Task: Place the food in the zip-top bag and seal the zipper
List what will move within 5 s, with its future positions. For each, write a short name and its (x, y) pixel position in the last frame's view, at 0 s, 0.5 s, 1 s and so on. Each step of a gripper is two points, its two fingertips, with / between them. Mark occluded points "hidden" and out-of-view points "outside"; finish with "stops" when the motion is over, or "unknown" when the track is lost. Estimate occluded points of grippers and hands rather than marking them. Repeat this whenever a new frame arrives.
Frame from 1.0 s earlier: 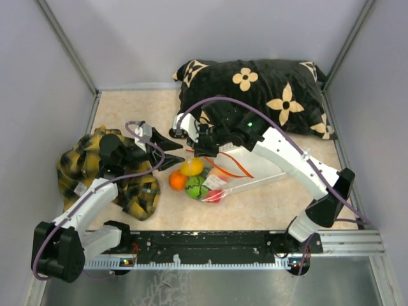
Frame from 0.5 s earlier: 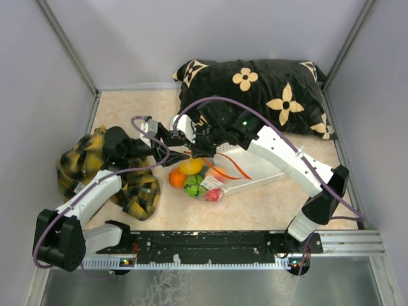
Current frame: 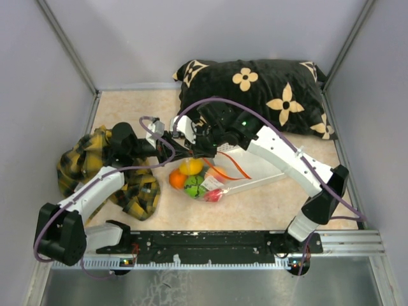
clear zip-top bag with red zipper: (205, 177) (203, 174) (200, 170) (196, 166) (191, 164) (189, 164) (173, 165) (176, 166) (199, 166) stops
orange toy fruit: (178, 178) (177, 177) (176, 175) (174, 168) (173, 165) (174, 163) (163, 162) (165, 161) (178, 155) stops
yellow toy lemon: (191, 166) (190, 164) (188, 161) (186, 156) (183, 154) (181, 153) (170, 153) (174, 154) (197, 155) stops
green toy watermelon: (195, 185) (195, 184) (193, 181) (189, 175) (184, 173) (181, 172) (164, 173) (167, 172) (189, 161) stops
red toy apple: (213, 193) (212, 191) (211, 187) (207, 183) (203, 182) (200, 182) (181, 187) (180, 187) (184, 183) stops
toy peach: (217, 175) (216, 172) (214, 168) (209, 166) (205, 165) (202, 165) (186, 171) (187, 172) (203, 177) stops
robot's left gripper: (192, 153)/(192, 153) (183, 149)/(183, 149) (173, 144)/(173, 144) (168, 138)/(168, 138) (164, 135)/(164, 135) (161, 132)/(161, 132) (150, 127)/(150, 127) (149, 130)/(154, 131) (139, 127)/(150, 127) (123, 131)/(140, 128) (88, 154)/(112, 149)
robot's right gripper: (194, 156)/(194, 155) (201, 156)/(201, 155) (210, 158)/(210, 157) (217, 160)/(217, 159) (224, 166)/(225, 165) (217, 170)/(218, 169) (191, 182)/(191, 181) (193, 185)/(197, 175) (204, 172)/(217, 158) (253, 142)/(274, 140) (285, 144)/(306, 150)

